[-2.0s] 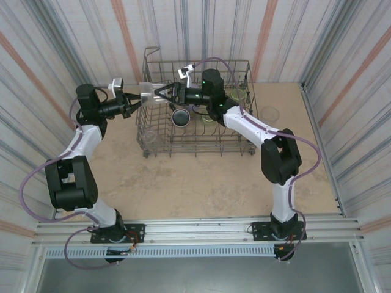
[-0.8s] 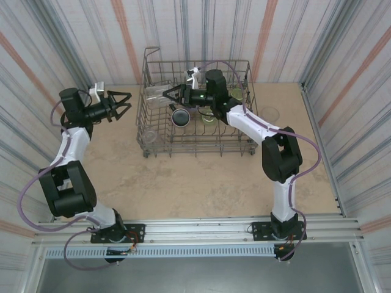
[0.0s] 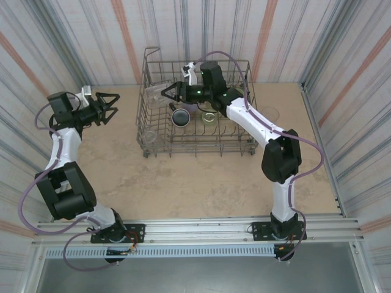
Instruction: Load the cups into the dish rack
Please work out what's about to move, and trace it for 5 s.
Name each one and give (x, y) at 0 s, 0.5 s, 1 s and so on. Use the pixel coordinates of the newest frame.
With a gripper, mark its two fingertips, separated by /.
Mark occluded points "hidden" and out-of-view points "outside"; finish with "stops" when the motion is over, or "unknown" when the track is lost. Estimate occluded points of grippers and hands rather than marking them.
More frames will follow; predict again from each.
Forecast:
clear plastic cup: (159, 95) (158, 95) (157, 104) (155, 114) (155, 118) (155, 123) (153, 123) stops
robot's left gripper: (117, 109)/(119, 97) (112, 114)/(117, 100) (109, 117)/(114, 102) (108, 117)/(114, 102) (114, 116)/(121, 102) (115, 116)/(122, 102) (116, 116)/(122, 102) (117, 116)/(124, 102) (117, 117)/(124, 102) (115, 118)/(122, 103) (113, 119)/(121, 105)
robot's right gripper: (162, 94)/(171, 96) (159, 94)/(171, 93) (160, 103)/(172, 101) (156, 110)/(169, 106) (152, 114)/(165, 109) (153, 121)/(166, 114) (153, 126)/(164, 118) (150, 127)/(164, 117) (147, 124)/(165, 115) (150, 108)/(170, 100) (177, 100)/(199, 93)

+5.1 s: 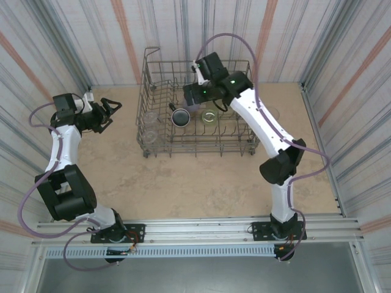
clear plastic cup: (268, 118) (268, 118) (268, 118) (268, 118) (268, 118) (268, 118) (269, 118) (270, 116) (273, 109) (267, 96) (249, 93)
robot's left gripper: (112, 120)/(121, 105) (111, 120)/(119, 106) (110, 120)/(119, 106) (110, 121)/(119, 106) (110, 121)/(119, 106) (110, 121)/(119, 106) (109, 121)/(119, 106) (109, 121)/(118, 107) (106, 121)/(116, 107) (95, 126)/(105, 111) (100, 126)/(108, 111)
robot's right gripper: (186, 97)/(208, 91) (228, 93)/(252, 91) (257, 100)/(281, 103) (265, 102)/(286, 107) (263, 109)/(276, 113) (260, 108)/(270, 111) (261, 110)/(265, 111) (263, 110)/(263, 111) (268, 105)/(269, 105) (273, 89)/(273, 89) (238, 86)/(239, 86)

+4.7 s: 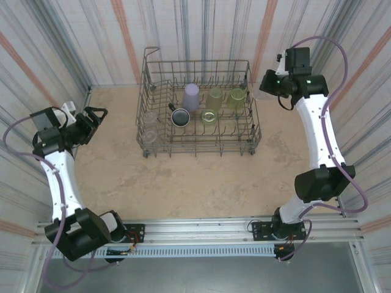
clear plastic cup: (264, 90) (238, 95) (213, 99) (197, 95) (189, 95) (184, 96) (181, 96) (181, 95) (183, 96) (172, 89) (167, 98)
robot's left gripper: (97, 127)/(106, 112) (104, 124)/(112, 109) (123, 123)/(131, 107) (141, 113)/(150, 96) (160, 108)/(167, 89) (169, 104)/(175, 85) (170, 99)/(174, 86) (169, 97)/(172, 84) (168, 94)/(173, 83) (155, 84)/(167, 78) (154, 87)/(169, 88)
robot's right gripper: (263, 84)/(263, 84) (225, 93)/(225, 93) (210, 97)/(210, 97) (203, 90)/(203, 90) (198, 90)/(198, 90) (192, 91)/(192, 91) (190, 91)/(190, 91) (190, 91)/(190, 91) (192, 91)/(192, 95) (209, 95)/(215, 101) (217, 107)/(227, 113)

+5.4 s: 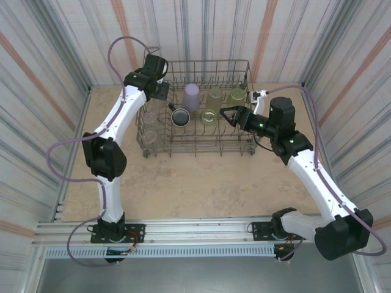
robot's left gripper: (148, 89)/(163, 92) (150, 87)/(164, 91) (152, 91)/(165, 95) (150, 93)/(164, 97) (149, 93)/(168, 96) (148, 89)/(168, 90) (149, 69)/(173, 70) (128, 77)/(154, 77) (83, 127)/(108, 118) (98, 150)/(119, 142) (101, 147)/(122, 141)
robot's right gripper: (221, 111)/(233, 116) (223, 113)/(236, 118) (224, 112)/(236, 117) (224, 112)/(236, 117) (224, 113)/(236, 117) (224, 113)/(237, 117) (228, 114)/(241, 119) (238, 118)/(256, 124) (255, 122)/(278, 127) (271, 135)/(293, 143) (275, 136)/(296, 145)

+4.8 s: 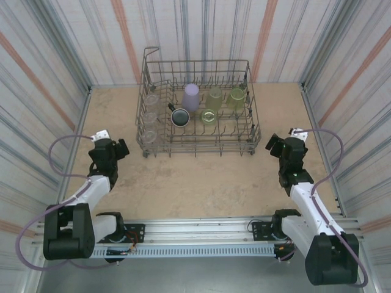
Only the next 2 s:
robot's left gripper: (99, 148)/(120, 141) (105, 143)/(126, 138) (114, 141)/(134, 139) stops
robot's right gripper: (274, 135)/(295, 143) (273, 137)/(294, 145) (268, 136)/(288, 141) (267, 133)/(287, 137) (265, 133)/(286, 138)

